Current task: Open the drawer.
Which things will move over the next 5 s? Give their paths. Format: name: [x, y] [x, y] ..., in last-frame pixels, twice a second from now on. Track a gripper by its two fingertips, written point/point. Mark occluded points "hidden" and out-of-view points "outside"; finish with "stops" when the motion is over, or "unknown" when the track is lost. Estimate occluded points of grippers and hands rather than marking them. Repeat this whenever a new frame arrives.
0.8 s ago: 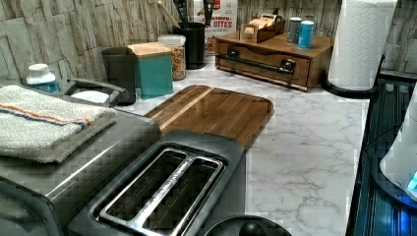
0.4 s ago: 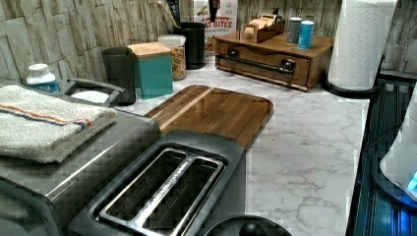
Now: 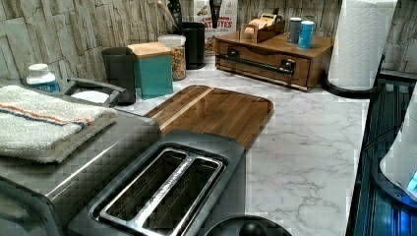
black robot gripper: [180, 28]/[214, 28] [188, 31]/[216, 30] [207, 37]/[229, 31] [225, 40]/[245, 34] [232, 42]/[251, 34] [226, 44]/[243, 33] [231, 52]/[248, 40] [238, 67]/[254, 53] [243, 80]/[259, 65] [243, 85]/[258, 69] [239, 85]/[256, 70]

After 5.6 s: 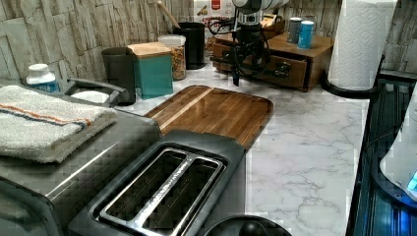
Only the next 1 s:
wooden drawer with black handle: [265, 62] [253, 68] [244, 72]
black robot gripper: [236, 86]/[253, 70] [218, 95]/[237, 78] [207, 103]/[227, 85]

